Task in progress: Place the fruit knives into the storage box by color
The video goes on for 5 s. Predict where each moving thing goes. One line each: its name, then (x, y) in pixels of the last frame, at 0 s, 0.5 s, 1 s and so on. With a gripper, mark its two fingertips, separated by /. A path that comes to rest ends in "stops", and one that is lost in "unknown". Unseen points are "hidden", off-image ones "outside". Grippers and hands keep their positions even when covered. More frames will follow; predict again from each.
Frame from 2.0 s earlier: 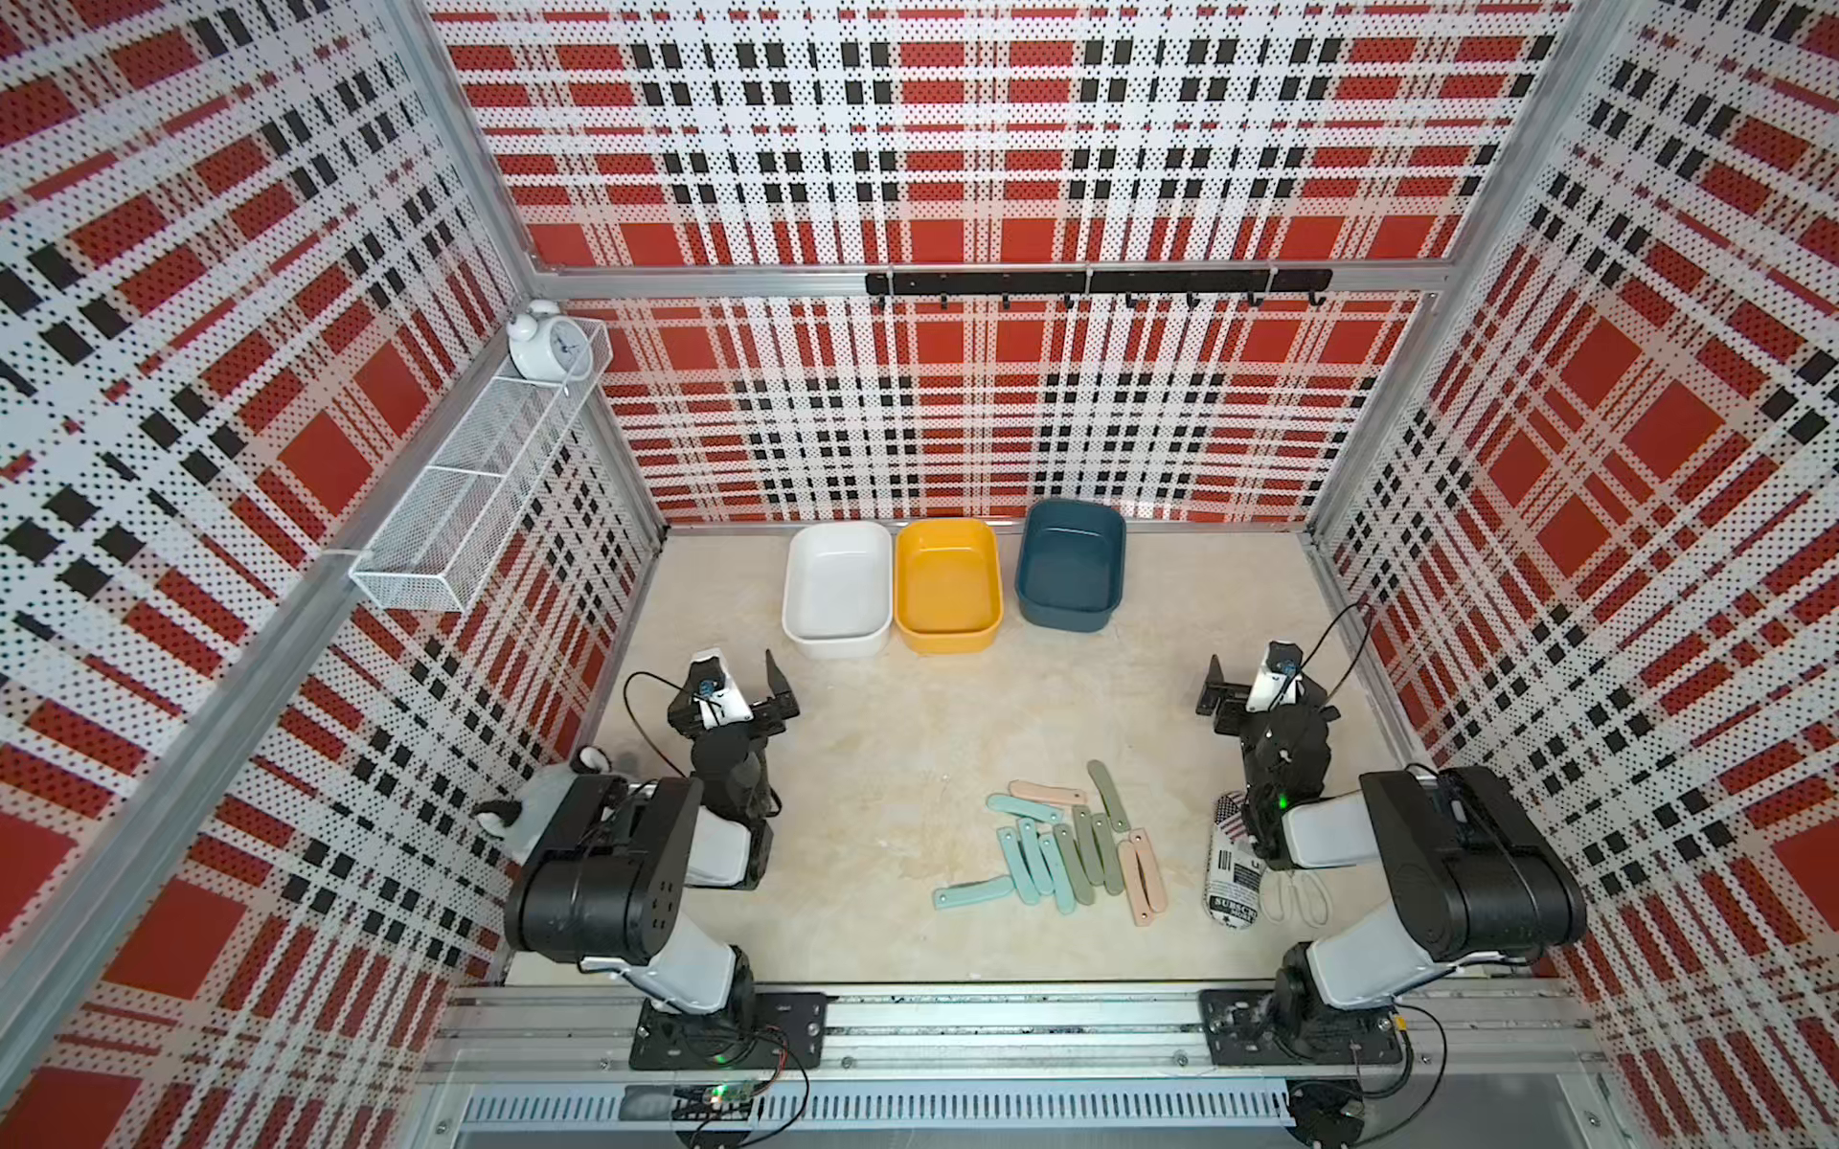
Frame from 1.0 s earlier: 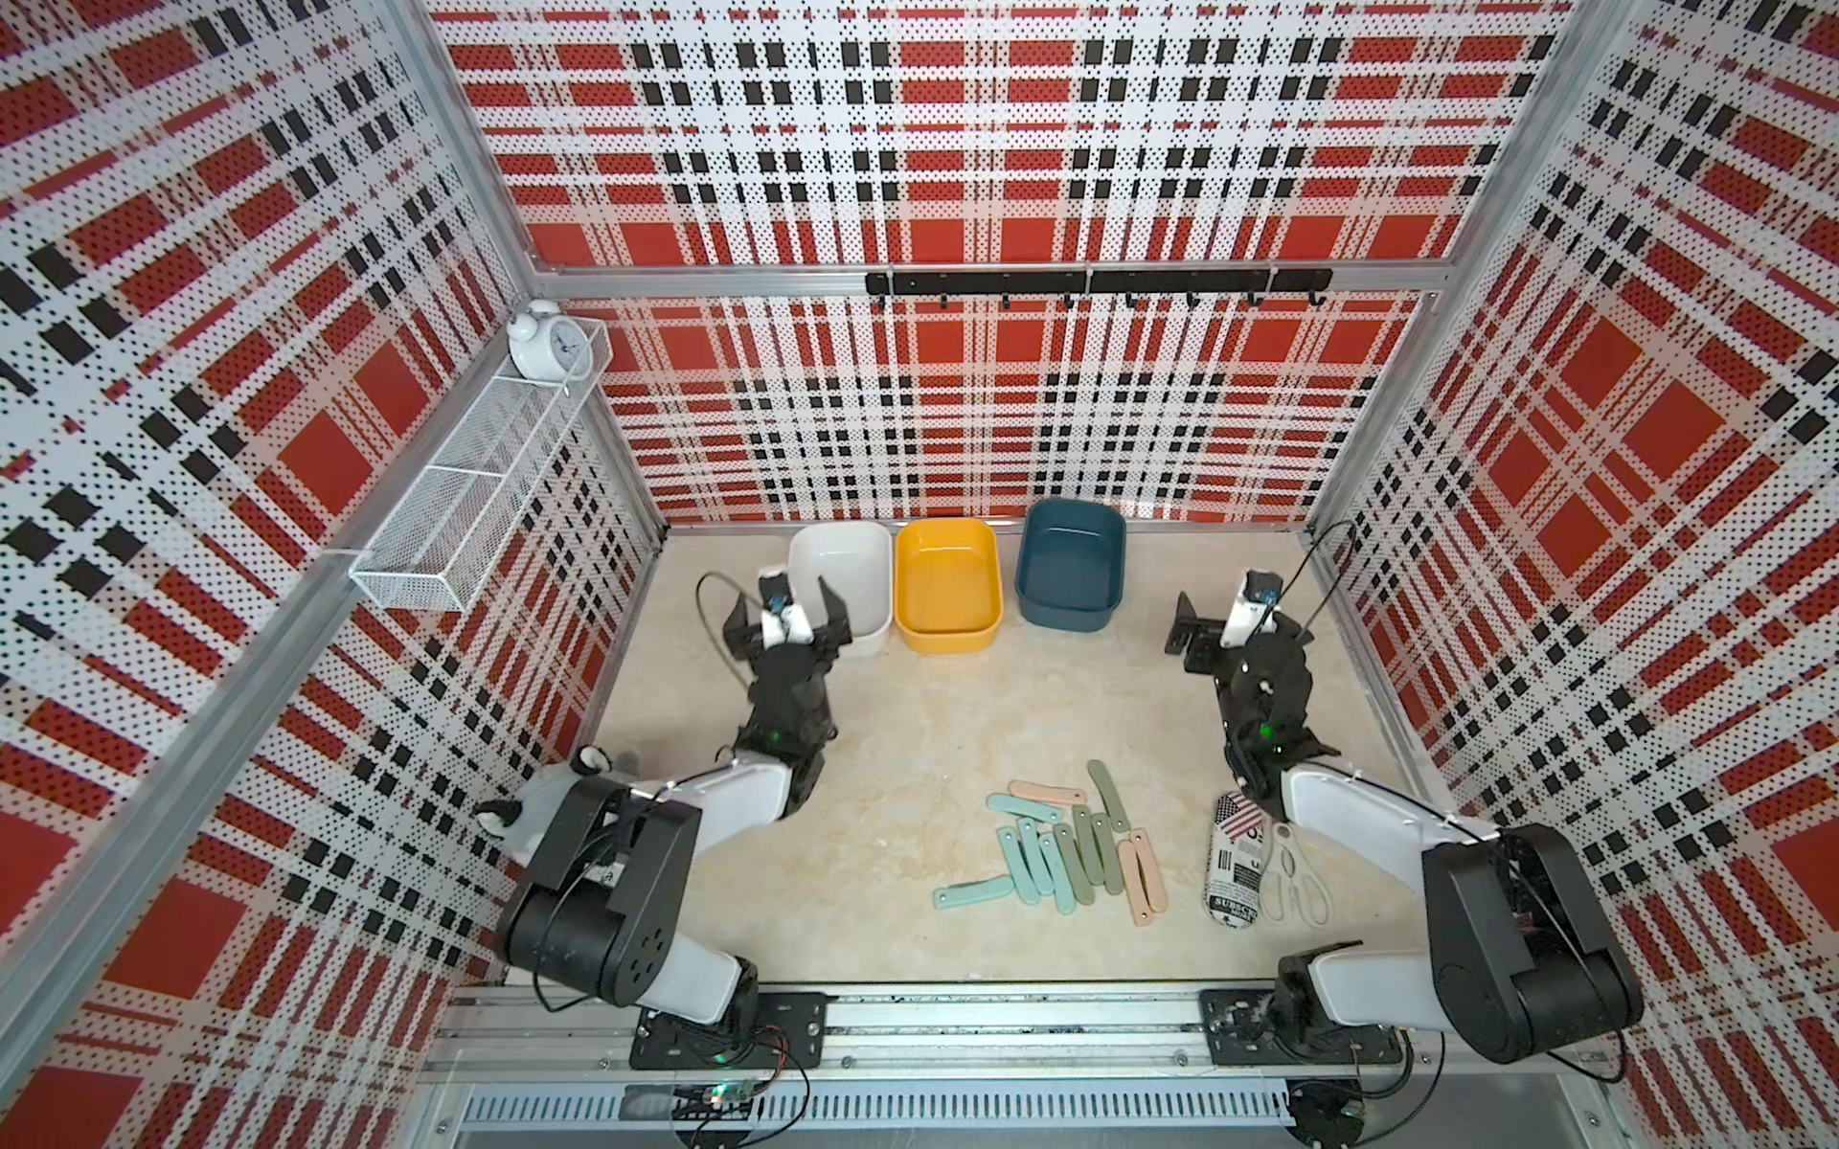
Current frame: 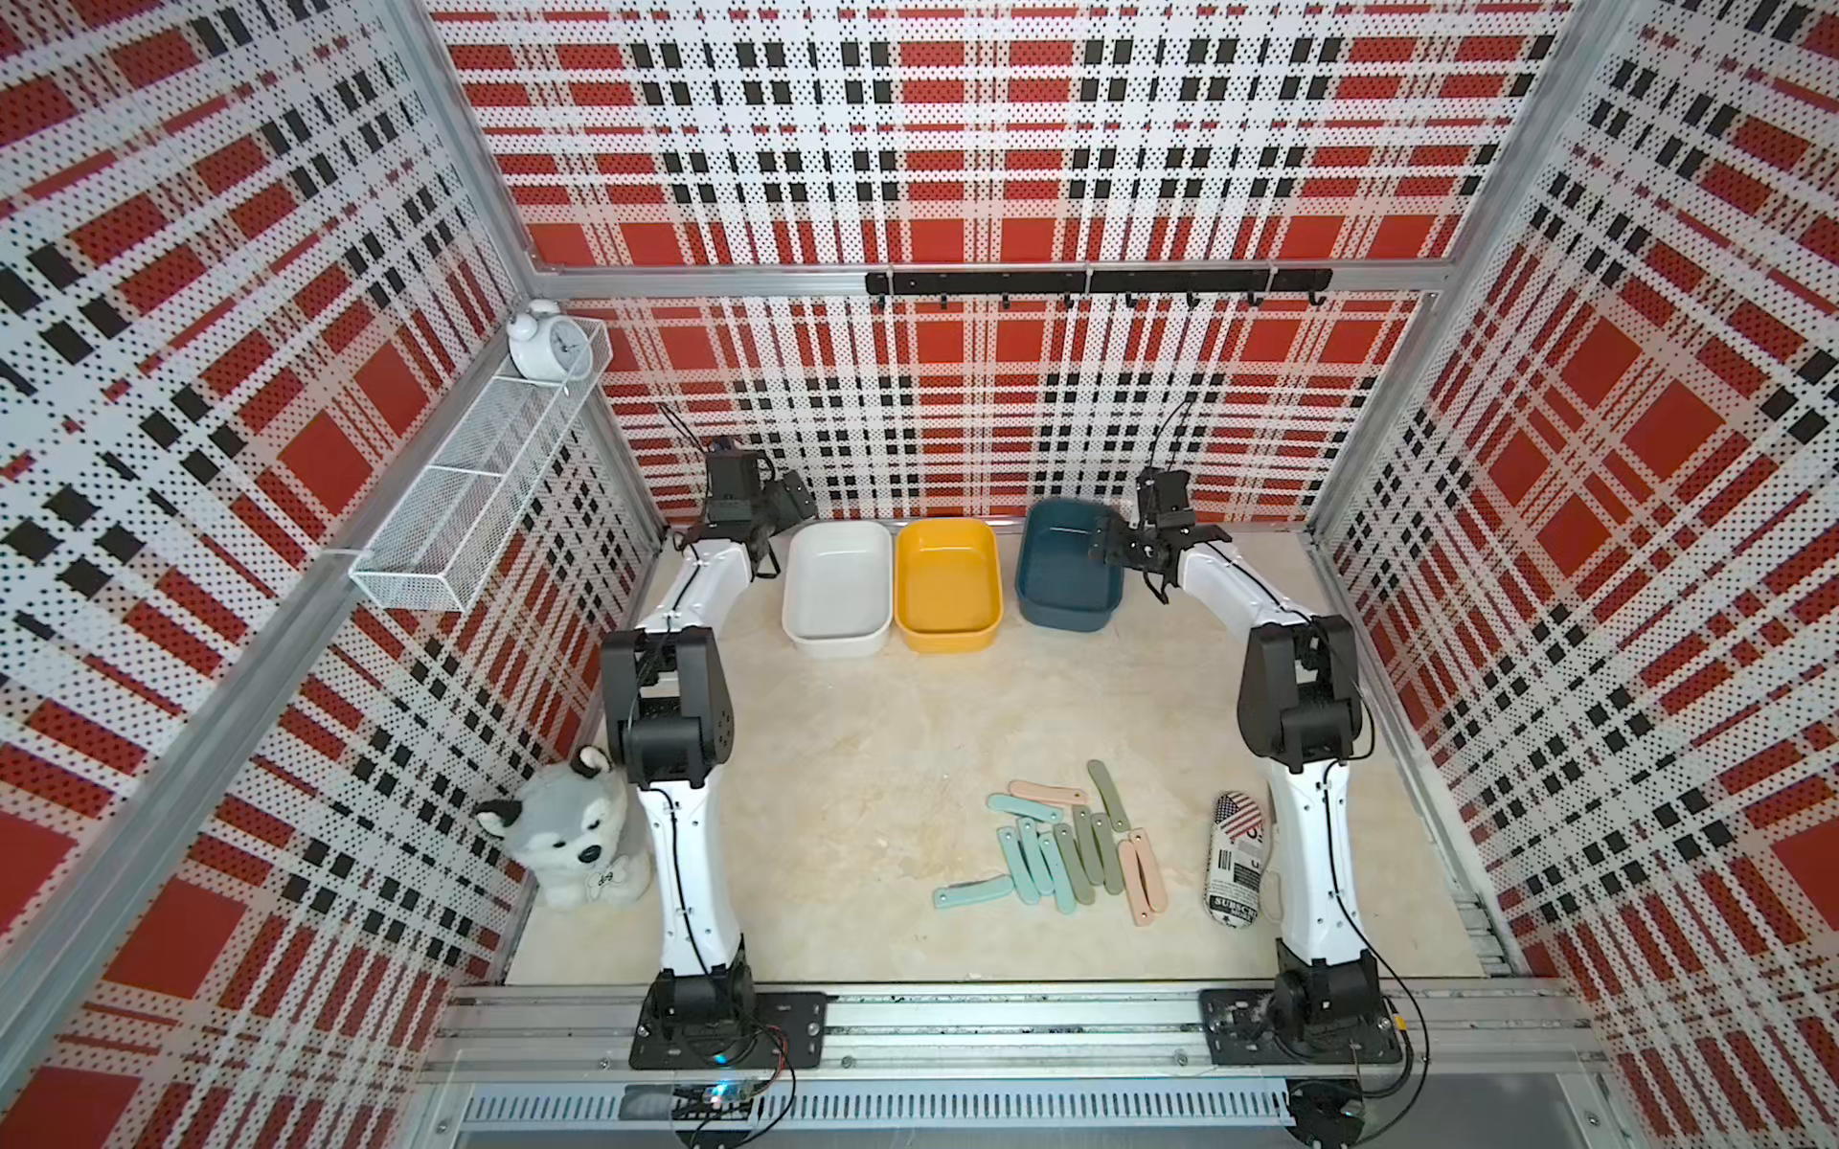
white storage box: (836, 586) (836, 586) (836, 586) (843, 588) (861, 605) (868, 623) stops
yellow storage box: (948, 583) (948, 583) (948, 583) (953, 585) (968, 602) (980, 620) stops
dark teal storage box: (1069, 563) (1059, 565) (1062, 570) (1059, 576) (1075, 599) (1089, 618) stops
robot's left gripper: (751, 514)/(803, 489) (776, 542)/(824, 518) (772, 547)/(819, 523) (802, 555)/(850, 536) (833, 586)/(882, 570) (827, 596)/(879, 582) (810, 586)/(866, 569) (924, 669)/(991, 684) (986, 841)/(1048, 888) (945, 883)/(1002, 917) (953, 878)/(977, 892)
robot's right gripper: (1092, 538)/(1143, 549) (1100, 558)/(1111, 560) (1105, 559)/(1109, 559) (1094, 571)/(1100, 572) (1113, 608)/(1121, 608) (1120, 622)/(1141, 624) (1119, 599)/(1153, 602) (1101, 685)/(1167, 680) stops

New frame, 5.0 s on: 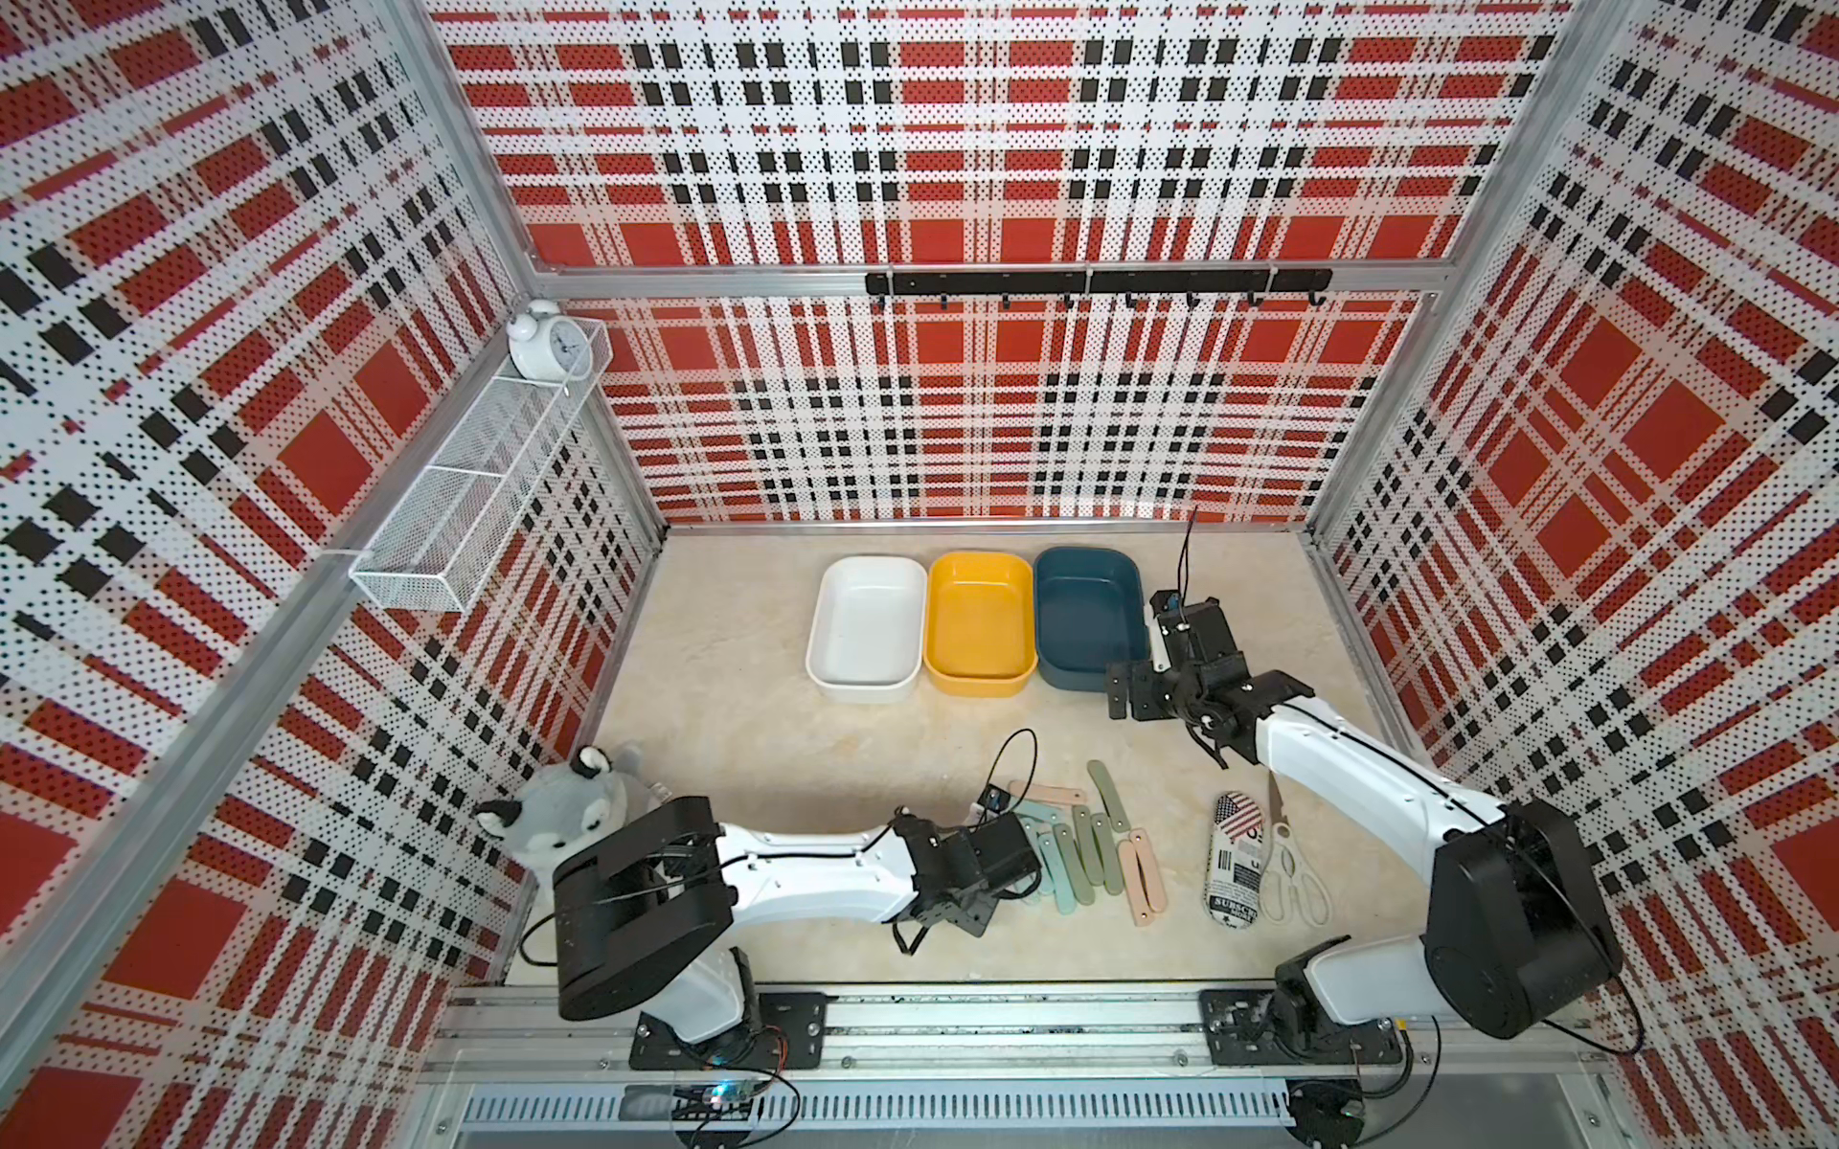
robot's left gripper: (953, 878)/(977, 892) (939, 857)/(958, 866) (933, 842)/(963, 852) (924, 868)/(959, 876) (925, 865)/(944, 869) (921, 828)/(938, 831) (880, 682)/(896, 682) (865, 609)/(879, 609) (870, 627)/(885, 628) (861, 626)/(888, 630) (893, 586)/(964, 595)
robot's right gripper: (1109, 681)/(1176, 678) (1100, 667)/(1167, 665) (1096, 662)/(1162, 660) (1092, 663)/(1158, 661) (1092, 663)/(1158, 662) (1089, 656)/(1155, 654) (1044, 654)/(1110, 644) (1034, 662)/(1099, 651) (1046, 701)/(1110, 689) (1056, 718)/(1121, 706) (1095, 772)/(1139, 769)

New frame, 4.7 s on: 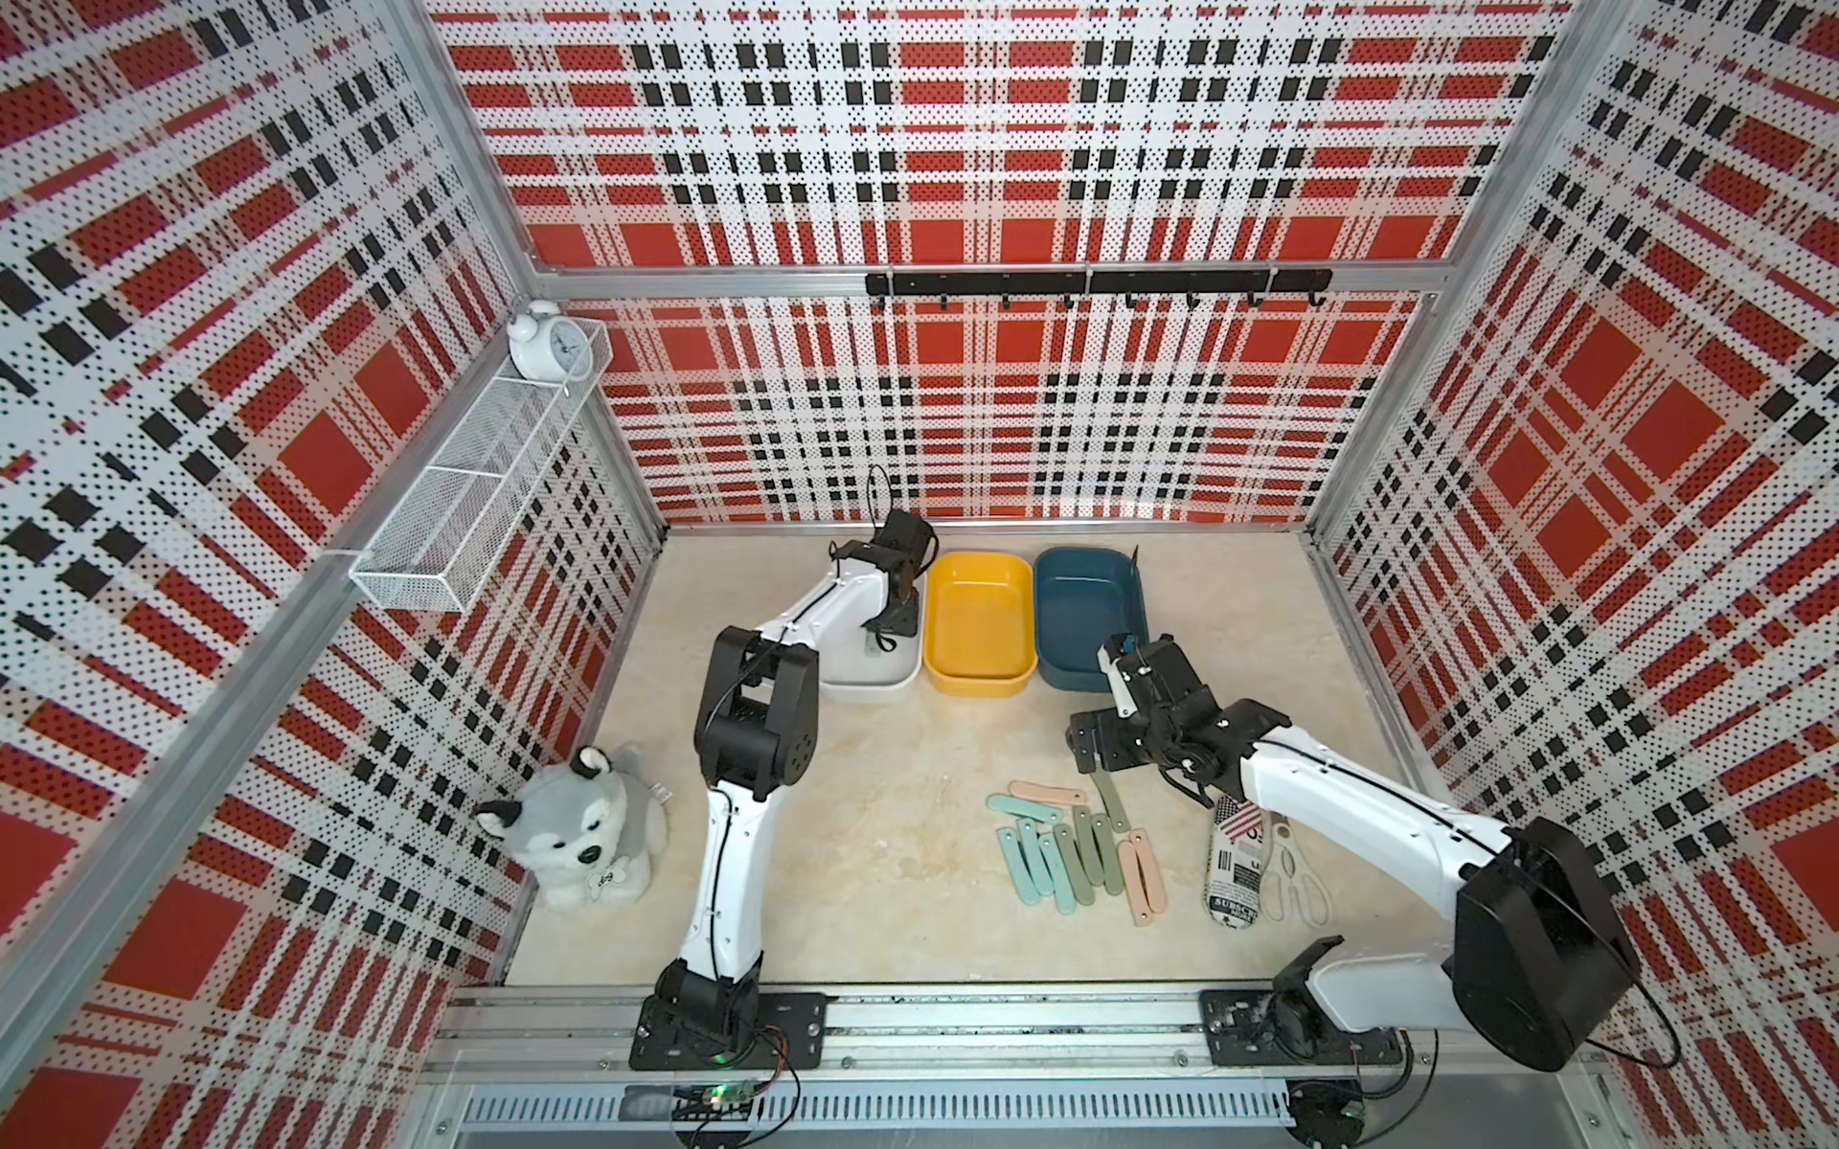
olive green fruit knife: (1106, 793) (1106, 793) (1106, 793) (1107, 792) (1109, 736) (1103, 626) (1086, 612) stops
robot's left gripper: (851, 615)/(898, 620) (917, 632)/(987, 645) (928, 643)/(998, 660) (932, 640)/(1002, 658) (939, 622)/(1010, 634) (935, 600)/(1006, 604) (933, 590)/(1003, 592) (934, 594)/(1003, 599) (958, 604)/(1026, 615) (970, 689)/(1040, 698) (935, 772)/(1004, 775)
robot's right gripper: (1068, 736)/(1133, 726) (1097, 788)/(1134, 785) (1098, 783)/(1125, 781) (1103, 784)/(1116, 783) (1100, 745)/(1113, 744) (1101, 606)/(1114, 607) (1076, 599)/(1088, 599) (1072, 605)/(1084, 606) (1059, 602)/(1098, 602) (1094, 642)/(1148, 639) (1076, 768)/(1126, 751)

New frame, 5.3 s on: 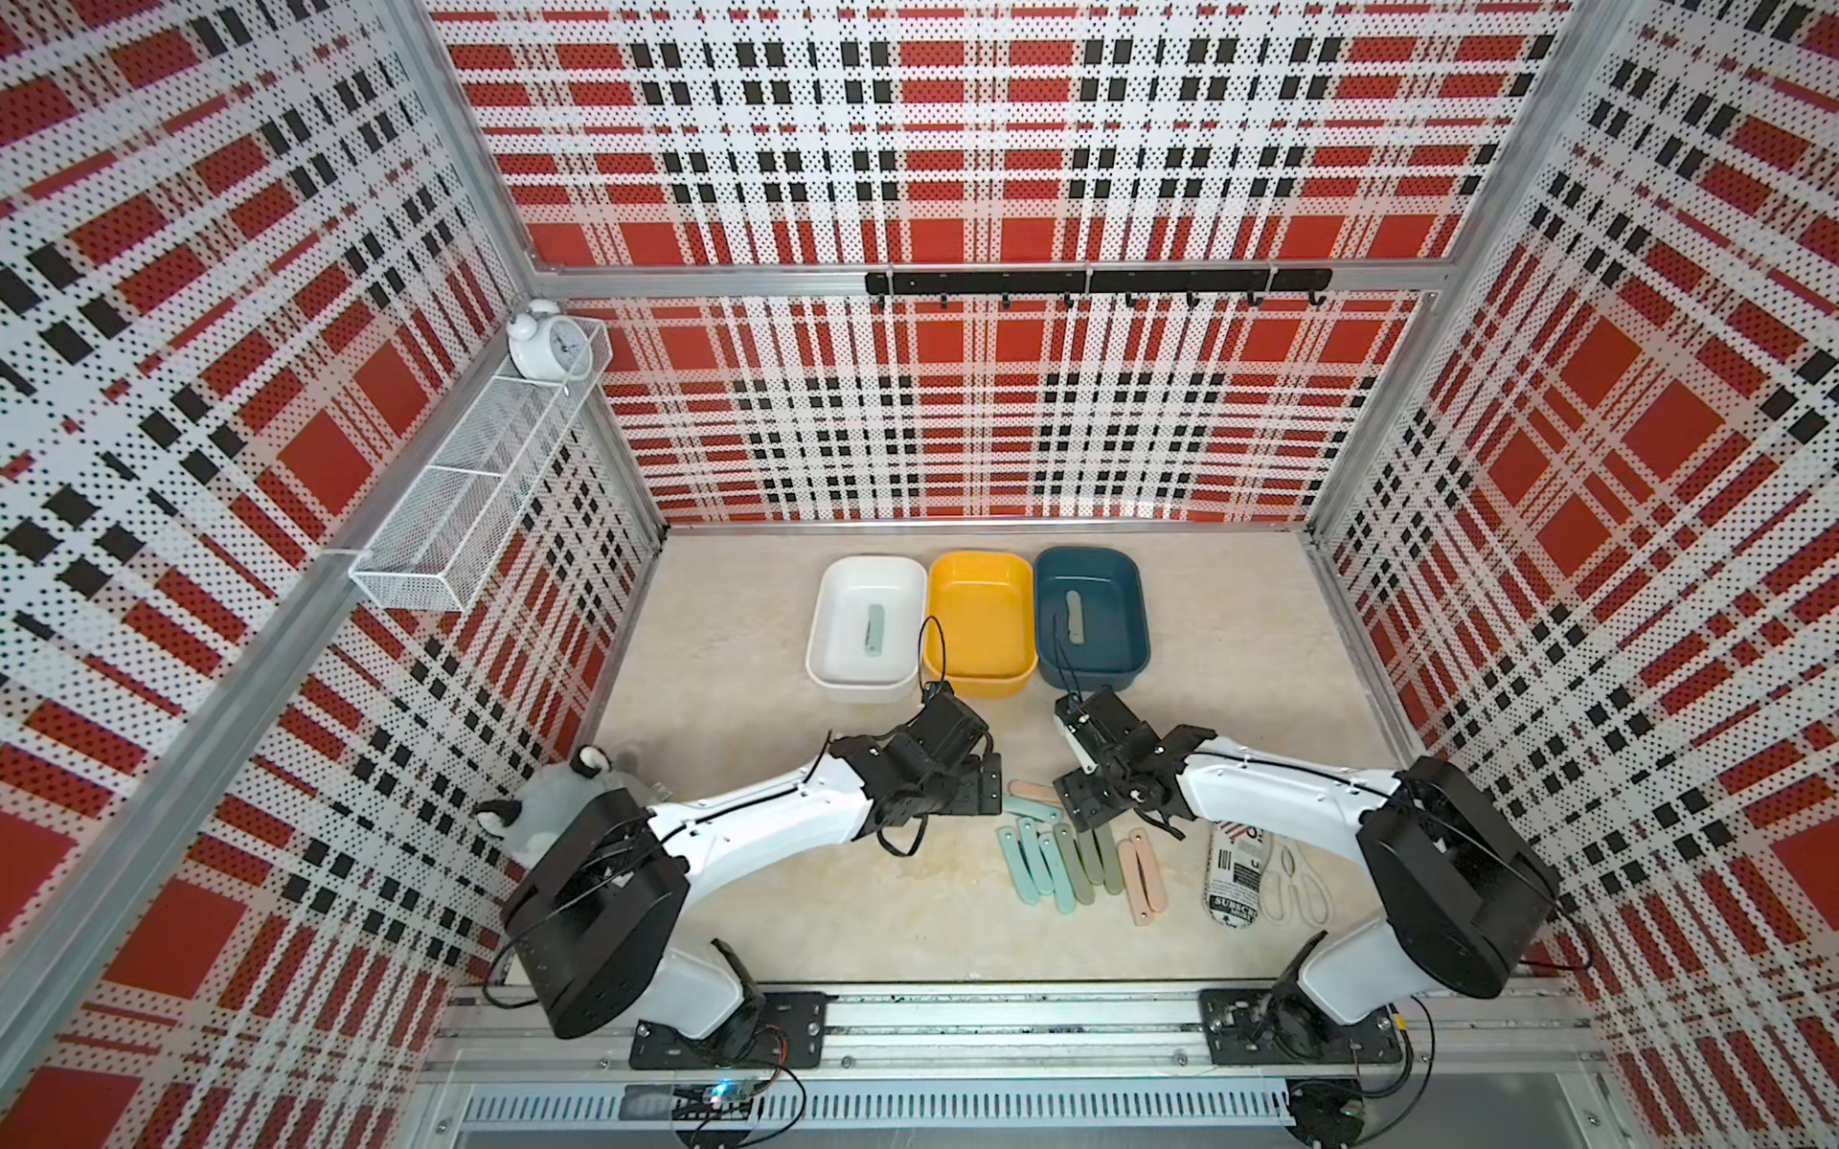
pink fruit knife: (1046, 793) (1046, 793) (1046, 793) hidden hidden hidden hidden hidden hidden (986, 632) (986, 632)
robot's left gripper: (928, 782)/(996, 782) (903, 761)/(970, 754) (909, 764)/(976, 761) (914, 768)/(981, 768) (914, 759)/(981, 760) (902, 743)/(969, 739) (876, 716)/(942, 706) (843, 685)/(909, 667) (843, 688)/(910, 672) (884, 698)/(953, 707) (958, 739)/(1017, 781)
robot's right gripper: (1067, 799)/(1111, 777) (1058, 805)/(1101, 781) (1041, 791)/(1079, 768) (1031, 773)/(1059, 756) (1046, 761)/(1060, 755) (1032, 721)/(1046, 717) (980, 607)/(995, 603) (974, 614)/(989, 610) (968, 627)/(991, 621) (967, 591)/(1028, 578) (1105, 677)/(1174, 675)

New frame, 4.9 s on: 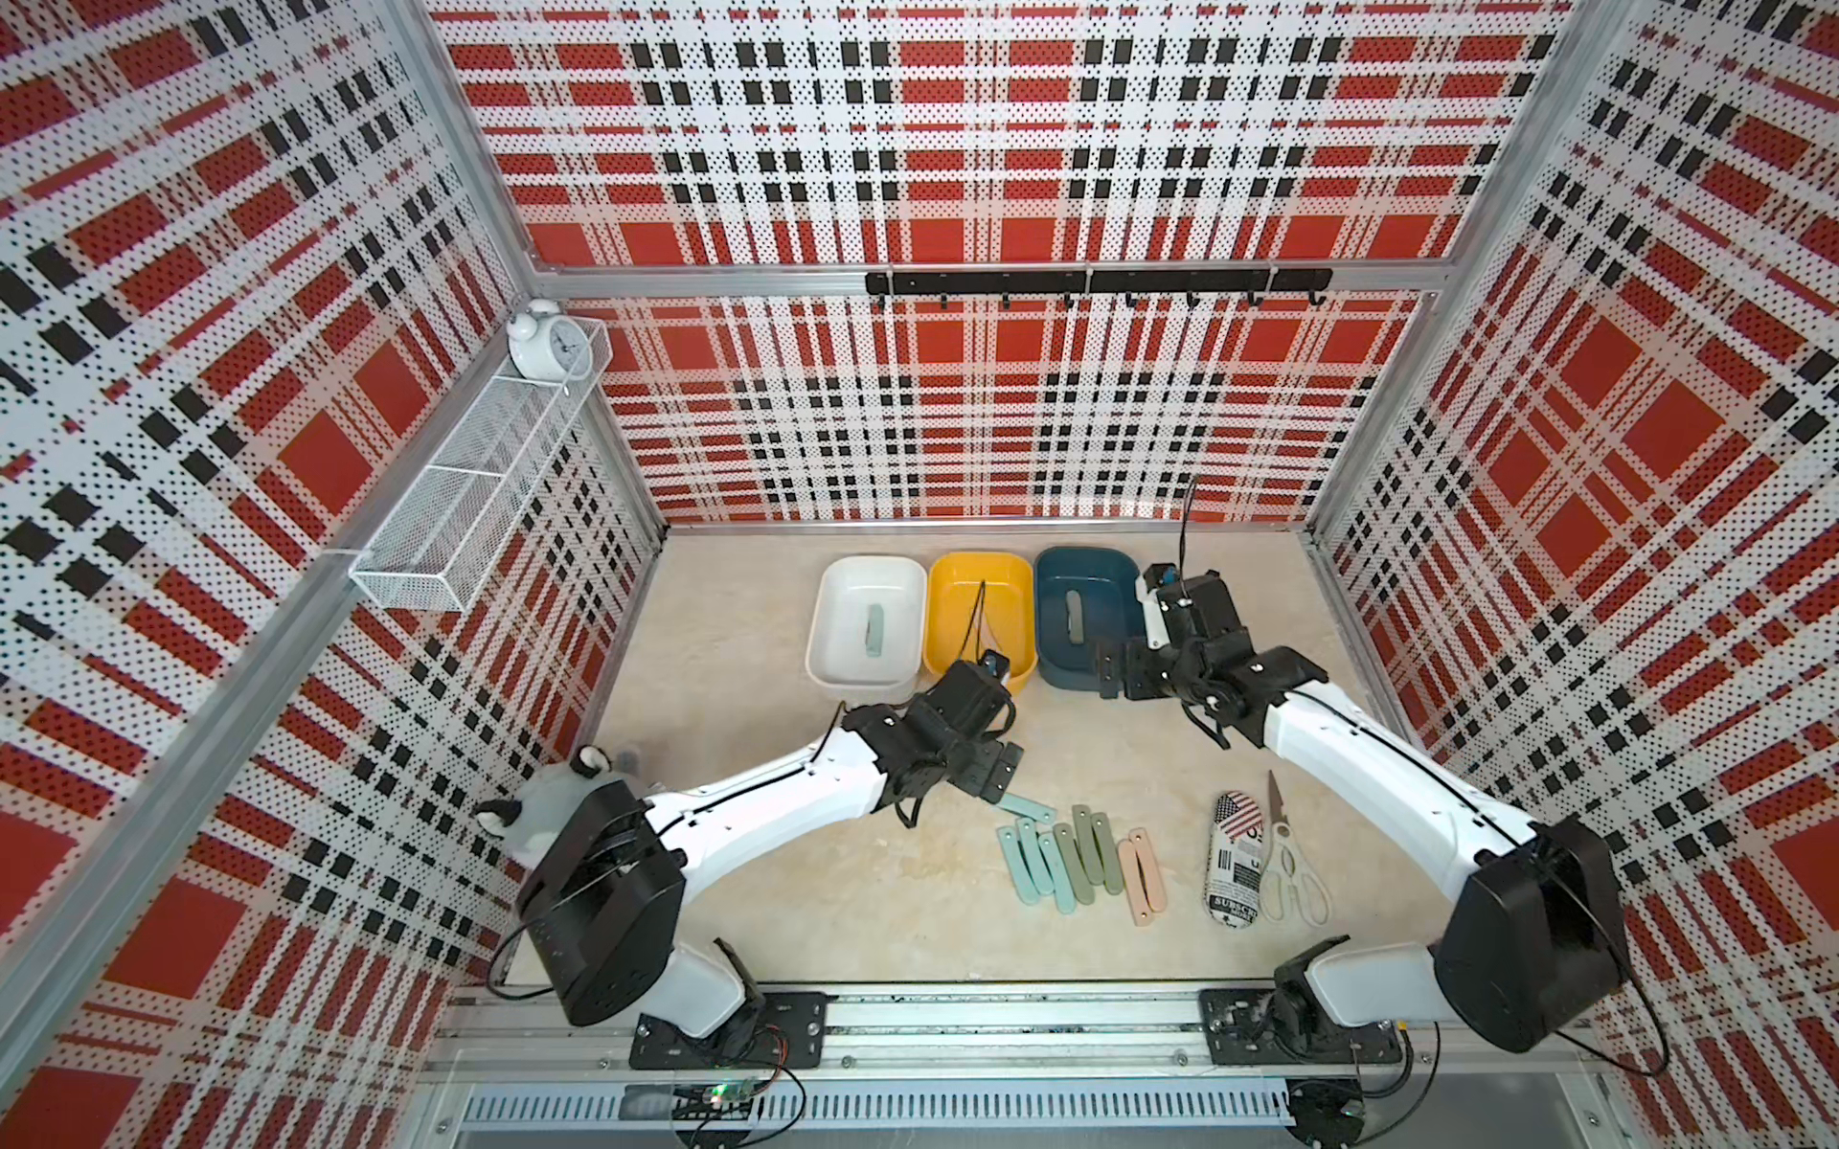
robot's left gripper: (941, 724)/(1004, 760) (979, 784)/(1031, 835) (988, 778)/(1039, 828) (989, 779)/(1037, 824) (995, 779)/(1025, 804) (994, 785)/(1009, 797) (990, 785)/(1004, 794) (980, 766)/(994, 774) (910, 659)/(925, 661) (861, 616)/(875, 617) (852, 631)/(865, 633)
robot's right gripper: (1093, 660)/(1160, 657) (1108, 678)/(1177, 675) (1110, 672)/(1179, 669) (1108, 672)/(1175, 670) (1105, 672)/(1172, 670) (1105, 672)/(1172, 670) (1105, 672)/(1172, 670) (1100, 672)/(1166, 671) (1051, 683)/(1116, 675) stops

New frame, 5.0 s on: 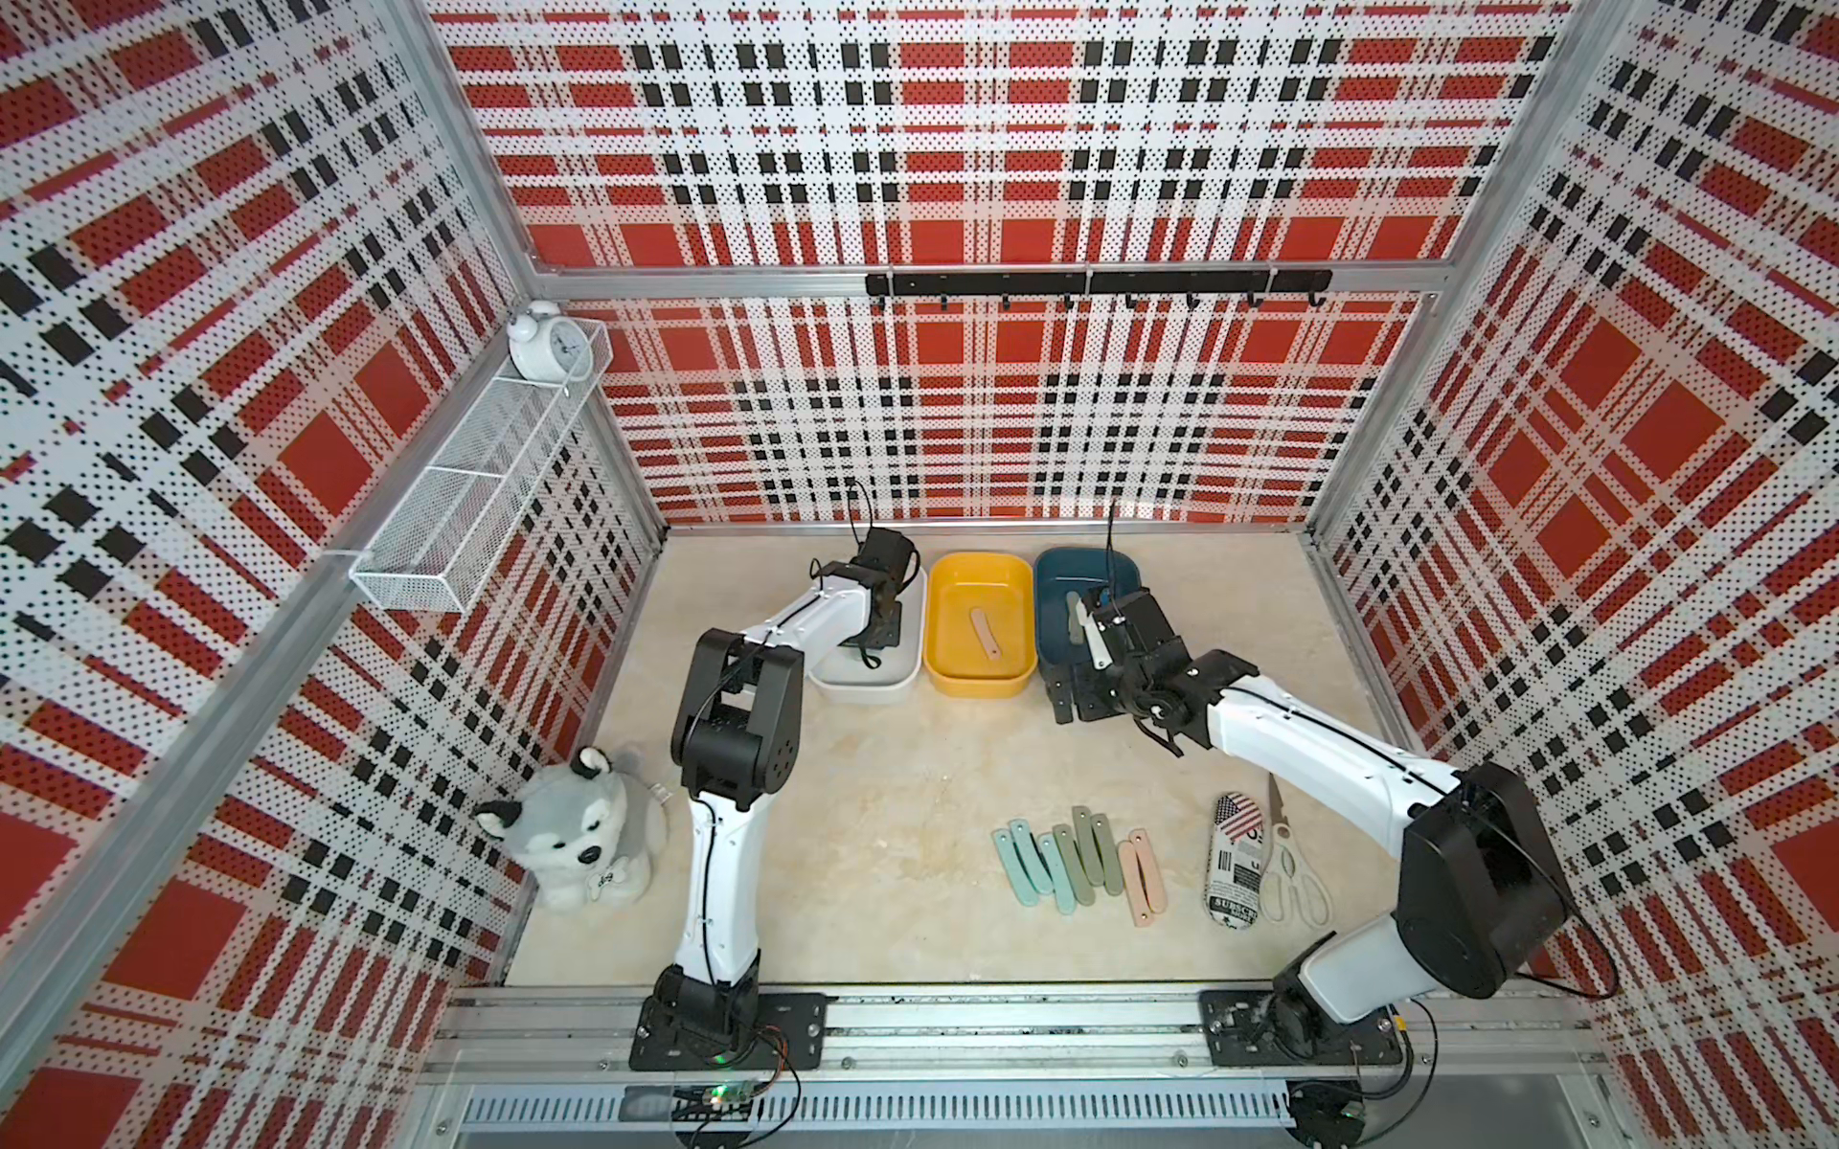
robot's left gripper: (852, 631)/(865, 633) (854, 636)/(867, 637) (843, 622)/(881, 624) (872, 666)/(941, 671) (917, 713)/(986, 722) (917, 711)/(986, 719) (915, 708)/(984, 716) (912, 705)/(981, 712) (907, 699)/(975, 705) (896, 693)/(964, 696) (902, 686)/(970, 684)
robot's right gripper: (1050, 686)/(1115, 675) (1051, 686)/(1116, 675) (1056, 685)/(1122, 673) (1064, 773)/(1117, 756) (1124, 842)/(1143, 842) (1128, 880)/(1146, 880) (1123, 876)/(1140, 877) (1125, 880)/(1147, 880) (1127, 871)/(1144, 871) (1113, 830)/(1130, 829) (1074, 759)/(1090, 758)

